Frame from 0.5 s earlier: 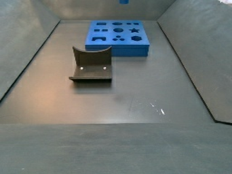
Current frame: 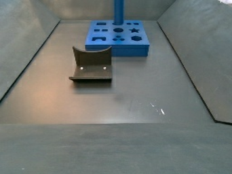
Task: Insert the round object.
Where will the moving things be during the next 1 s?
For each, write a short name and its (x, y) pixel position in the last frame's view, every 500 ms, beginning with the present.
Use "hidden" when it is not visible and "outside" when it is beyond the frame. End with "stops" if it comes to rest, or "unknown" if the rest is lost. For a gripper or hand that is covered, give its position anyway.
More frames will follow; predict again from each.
blue round peg: (119, 11) (119, 16) (116, 17)

